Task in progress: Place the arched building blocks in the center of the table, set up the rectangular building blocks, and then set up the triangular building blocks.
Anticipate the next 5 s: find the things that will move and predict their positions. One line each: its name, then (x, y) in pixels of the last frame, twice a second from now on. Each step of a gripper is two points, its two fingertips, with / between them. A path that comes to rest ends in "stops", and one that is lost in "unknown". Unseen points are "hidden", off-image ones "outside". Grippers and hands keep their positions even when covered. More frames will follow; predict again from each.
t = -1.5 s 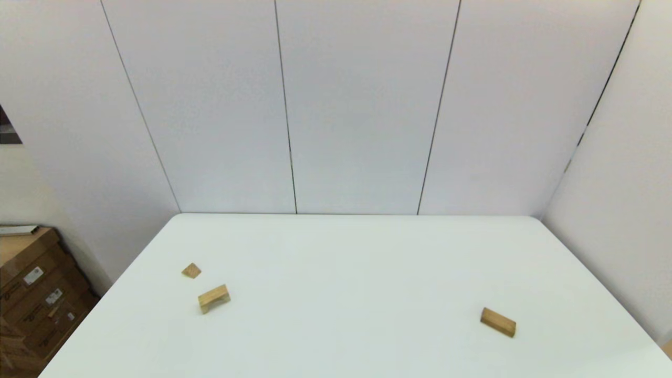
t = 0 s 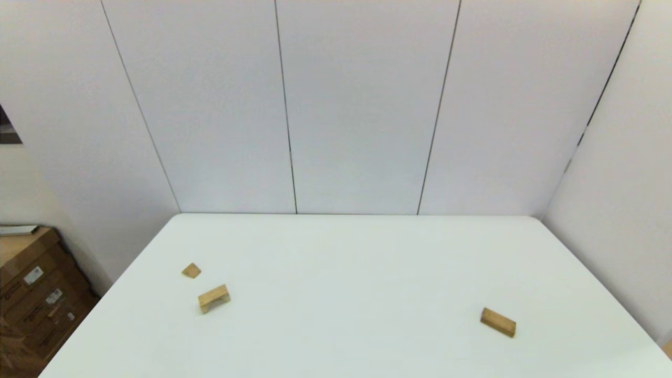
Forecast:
arched wooden block: (214, 299) (214, 299) (214, 299) (214, 299) (214, 299) (214, 299) (214, 299) (214, 299) (214, 298) (243, 278) (306, 280)
robot's left gripper: outside outside/(61, 337) (108, 284)/(160, 305) (172, 270)/(202, 299) (193, 277)/(211, 310) (196, 280)/(214, 311) (202, 284)/(220, 313) (208, 290)/(221, 311) (212, 294)/(216, 302) (242, 276)/(246, 284) (316, 271)/(319, 281)

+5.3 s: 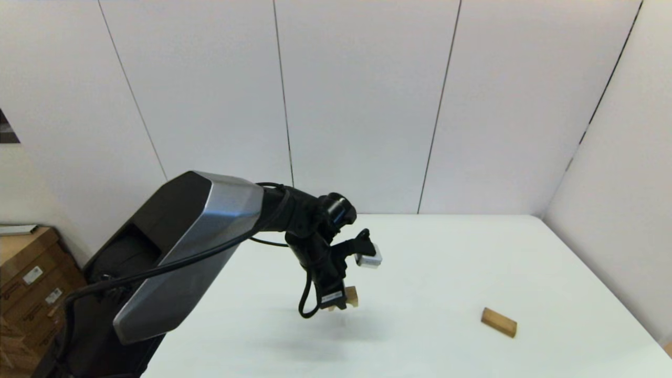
arched wooden block: (341, 298) (335, 313) (335, 315) (339, 317) stops
robot's left gripper: (340, 293)/(342, 303) (330, 313)/(331, 324) (334, 310)/(336, 322) (339, 312)/(341, 323) (339, 312)/(341, 324) (340, 306)/(344, 330) (341, 278)/(348, 314) (297, 204)/(313, 251) (99, 177)/(137, 237) outside outside

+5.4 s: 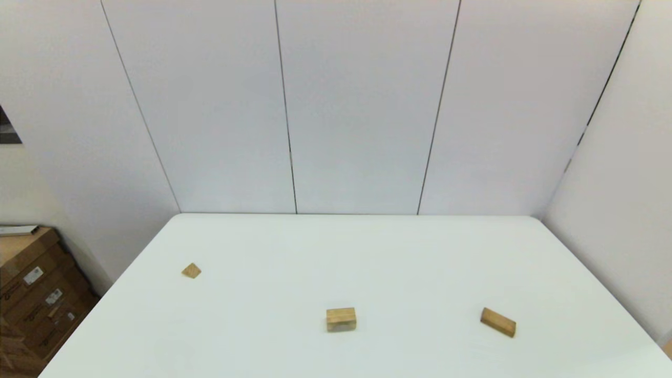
robot's right gripper: outside outside outside outside (562, 310)/(623, 305) (527, 296)/(565, 278) (531, 322)/(548, 287) (519, 335)/(533, 298) (502, 336)/(515, 302) (494, 335)/(507, 303) (494, 336)/(507, 304)

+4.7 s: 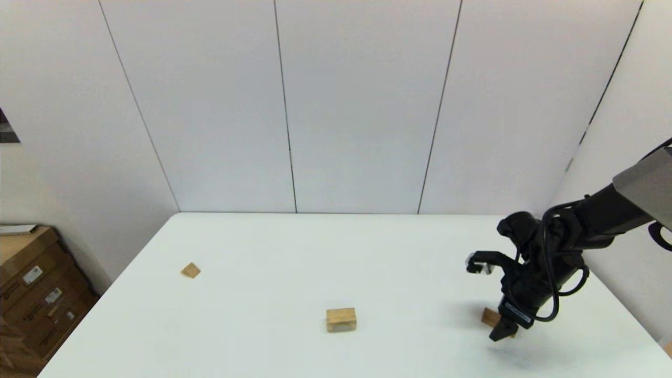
rectangular wooden block: (499, 322) (499, 322) (499, 322) (499, 322) (499, 321) (485, 312) (419, 280) (391, 294) (364, 307) (347, 316) (346, 316)
robot's right gripper: (493, 336)/(506, 304) (493, 337)/(507, 305) (494, 339)/(507, 307) (492, 335)/(504, 307) (497, 325)/(500, 317) (489, 312)/(492, 304) (418, 285)/(419, 274) (373, 300)/(373, 288) (348, 311)/(349, 300) (346, 320)/(346, 310) (345, 319)/(346, 309)

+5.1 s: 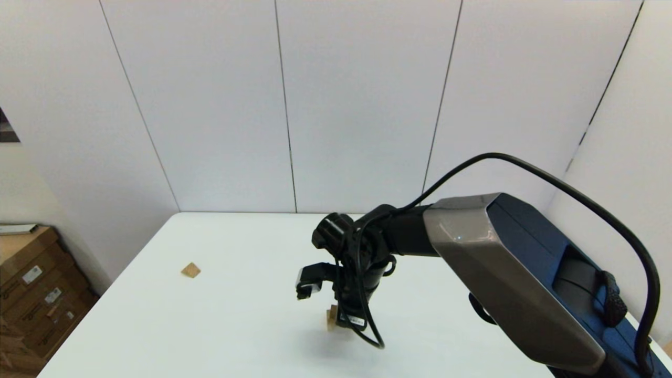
robot's right gripper: (344, 319)/(345, 308) (341, 317)/(342, 307) (341, 318)/(342, 308) (340, 318)/(341, 308) (338, 315)/(340, 304) (338, 315)/(339, 304) (336, 317)/(339, 301) (336, 325)/(341, 291) (342, 286)/(357, 247) (429, 228)/(459, 183) outside

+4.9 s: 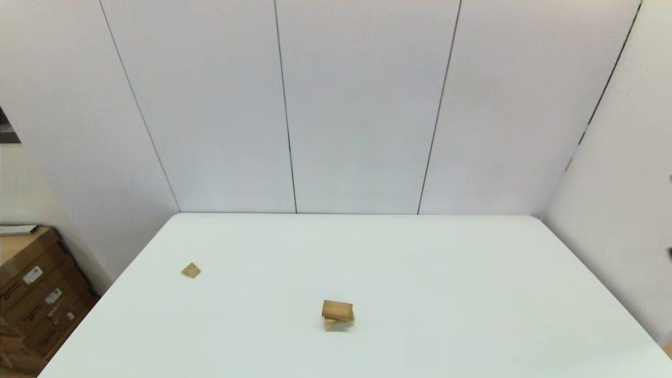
robot's left gripper: outside outside outside outside outside outside outside (48, 290)/(120, 280) (131, 260)/(182, 242) (156, 259)/(198, 234) (164, 274)/(200, 245)

